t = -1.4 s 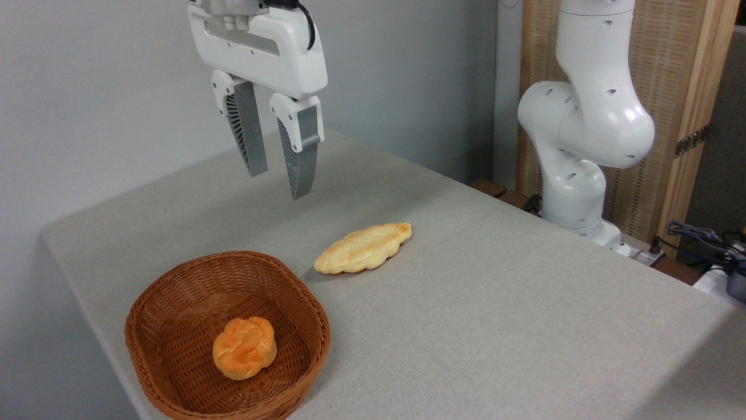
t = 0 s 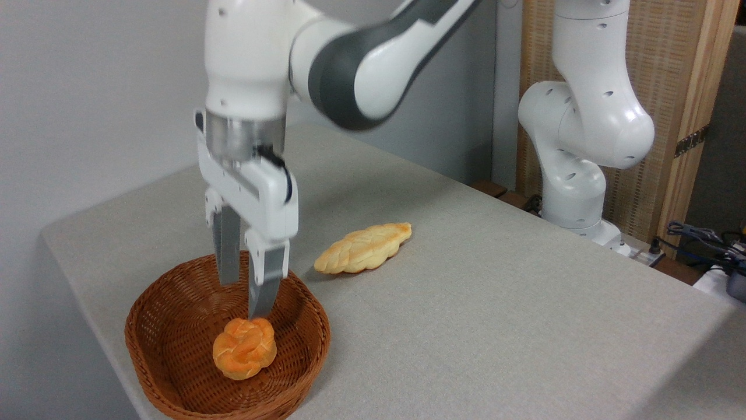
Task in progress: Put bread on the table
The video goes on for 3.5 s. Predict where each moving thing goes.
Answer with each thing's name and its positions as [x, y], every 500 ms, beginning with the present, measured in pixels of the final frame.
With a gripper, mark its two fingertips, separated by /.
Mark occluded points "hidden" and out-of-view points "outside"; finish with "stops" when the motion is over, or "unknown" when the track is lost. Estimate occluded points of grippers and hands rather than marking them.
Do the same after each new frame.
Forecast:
round orange knotted bread roll: [245, 348] [245, 349] [245, 351] [243, 329] [290, 263] [343, 239] [379, 259] [408, 274]
robot gripper: [228, 282]/[259, 316] [231, 306]/[256, 336] [234, 329]/[253, 355] [233, 315]/[249, 338] [279, 250]/[295, 268] [323, 225]/[342, 245] [346, 237]/[368, 264] [364, 247]/[388, 280]

